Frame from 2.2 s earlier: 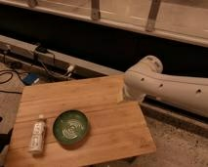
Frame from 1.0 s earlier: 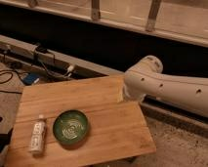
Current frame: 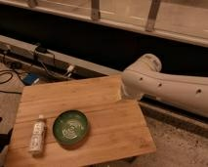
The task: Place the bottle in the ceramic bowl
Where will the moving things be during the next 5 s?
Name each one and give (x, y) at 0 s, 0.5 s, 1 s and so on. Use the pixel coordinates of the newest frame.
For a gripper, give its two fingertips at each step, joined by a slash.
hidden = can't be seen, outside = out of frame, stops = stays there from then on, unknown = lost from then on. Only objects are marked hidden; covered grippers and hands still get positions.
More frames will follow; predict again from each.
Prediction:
robot's right gripper: (117, 102)/(136, 98) (97, 96)/(116, 88) (73, 102)/(91, 90) (63, 112)/(80, 98) (62, 112)/(80, 98) (49, 121)/(66, 104) (41, 124)/(58, 108) (28, 132)/(45, 113) (28, 132)/(45, 114) (25, 133)/(41, 114) (25, 136)/(41, 118)

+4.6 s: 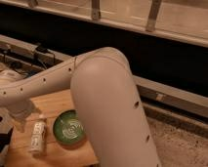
white labeled bottle: (38, 136) (38, 136) (38, 136) (38, 136) (38, 136) (38, 137) (37, 137) (37, 137) (35, 131) (45, 123) (60, 117)
robot's right gripper: (23, 133)/(39, 114) (25, 137)/(41, 119) (25, 139)/(42, 122) (25, 140)/(42, 123) (27, 141)/(44, 125) (28, 142)/(46, 127) (32, 143)/(46, 131) (36, 137)/(38, 135) (34, 131)/(35, 130) (39, 116)/(40, 115) (58, 112)/(59, 111)

